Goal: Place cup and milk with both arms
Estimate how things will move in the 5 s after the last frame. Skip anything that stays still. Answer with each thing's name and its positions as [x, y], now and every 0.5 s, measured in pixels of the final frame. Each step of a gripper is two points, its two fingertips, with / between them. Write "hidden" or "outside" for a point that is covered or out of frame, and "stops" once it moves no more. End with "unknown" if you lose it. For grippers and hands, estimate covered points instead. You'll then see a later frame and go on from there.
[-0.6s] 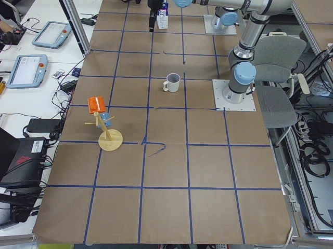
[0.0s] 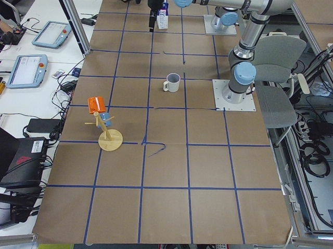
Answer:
white mug: [172, 83] [172, 83] [172, 83] [172, 83] [172, 83] [172, 83] [172, 83] [172, 82] [172, 81] [168, 65] [164, 52]
right gripper: [151, 32]/[152, 29] [151, 32]/[152, 29] [151, 32]/[152, 29] [152, 32]/[152, 29] [153, 34]/[153, 31] [163, 51]/[162, 47] [170, 65]/[168, 61] [171, 71]/[170, 68] [173, 77]/[172, 74] [167, 60]/[167, 58] [163, 47]/[162, 45]

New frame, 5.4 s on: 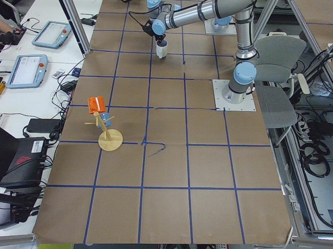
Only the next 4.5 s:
blue and white milk carton: hidden hidden [155, 24] [155, 30] [156, 35] [157, 36] stops
left gripper: [160, 6]/[160, 4] [158, 10]/[158, 8] [155, 14]/[155, 11] [155, 21]/[155, 18] [156, 25]/[156, 22] [157, 26]/[157, 23] [158, 25]/[158, 23] [159, 25]/[159, 22] outside outside
right gripper: [161, 44]/[161, 42] [162, 44]/[162, 41] [164, 44]/[164, 41] [163, 39]/[163, 35] [162, 35]/[162, 32] stops

